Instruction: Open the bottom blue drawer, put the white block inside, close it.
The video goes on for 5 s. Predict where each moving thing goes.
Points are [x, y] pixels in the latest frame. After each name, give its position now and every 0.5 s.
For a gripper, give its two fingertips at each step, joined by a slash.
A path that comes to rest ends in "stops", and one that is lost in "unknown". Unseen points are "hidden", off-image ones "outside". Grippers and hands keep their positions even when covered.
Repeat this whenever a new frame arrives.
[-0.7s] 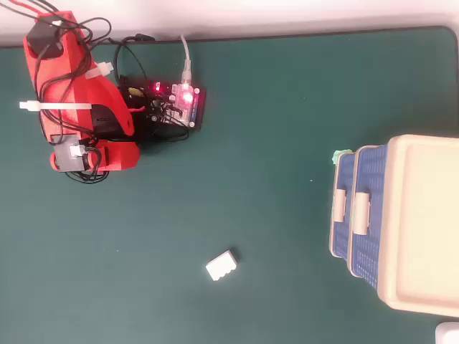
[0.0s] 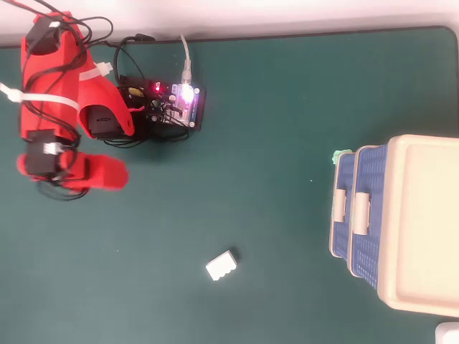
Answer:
blue drawer with cream handle: [374, 209] [374, 209] [374, 209] [374, 209] [370, 208] [350, 207] [330, 205] stops
gripper: [100, 186]/[124, 185] [217, 216]/[238, 213] [296, 202]/[305, 199] [346, 207]/[353, 203] [355, 203]/[359, 202] [329, 195]/[332, 194] [269, 183]/[271, 182] [191, 236]/[208, 241] [207, 275]/[223, 293] [223, 275]/[237, 293] [226, 266]/[234, 275]

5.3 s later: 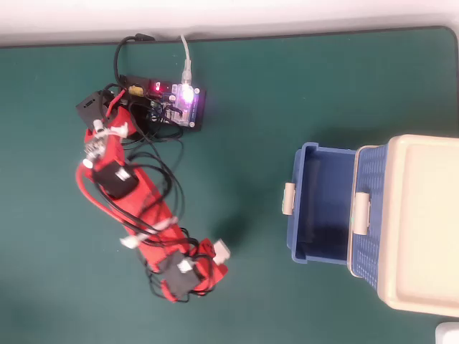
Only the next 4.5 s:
white block: [215, 255] [309, 203] [335, 195] [346, 204] [346, 204] hidden hidden hidden hidden hidden
blue drawer with cream handle: [330, 205] [330, 205] [330, 205] [330, 205] [330, 205] [357, 207] [374, 209] stops
gripper: [219, 261]/[227, 270] [332, 226]/[346, 231] [343, 203]/[365, 209] [266, 188]/[294, 188] [261, 212]/[286, 208] [304, 205]/[329, 203] [336, 206]/[361, 202] [152, 254]/[178, 261] [111, 181]/[133, 182] [109, 167]/[131, 166]

